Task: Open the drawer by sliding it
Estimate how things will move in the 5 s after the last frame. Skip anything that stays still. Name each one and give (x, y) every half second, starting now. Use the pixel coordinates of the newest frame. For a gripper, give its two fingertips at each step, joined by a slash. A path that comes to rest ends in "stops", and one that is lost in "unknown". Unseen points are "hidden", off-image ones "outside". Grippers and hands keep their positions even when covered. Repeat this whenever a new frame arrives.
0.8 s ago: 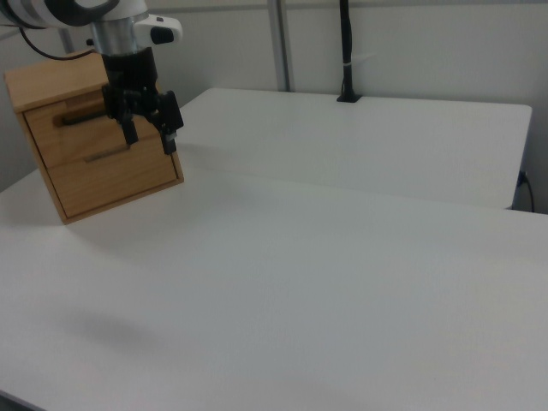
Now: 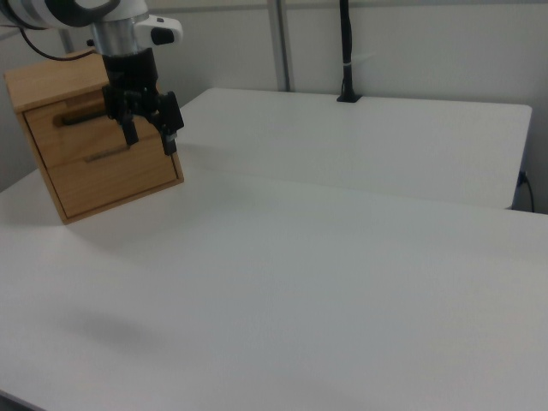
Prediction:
wooden drawer with black handle: (91, 116) (91, 116) (91, 116) (91, 116) (91, 116) (95, 121) (101, 129) (107, 137) (113, 143) (120, 150) (122, 152)
gripper: (171, 153)/(136, 144) (166, 154)/(134, 139) (146, 148)/(128, 124) (119, 123)/(107, 91) (95, 133)/(82, 106) (93, 121)/(85, 105) (95, 123)/(87, 107) (109, 141)/(101, 125) (127, 161)/(118, 144) (146, 176)/(129, 149) (170, 175)/(140, 156)

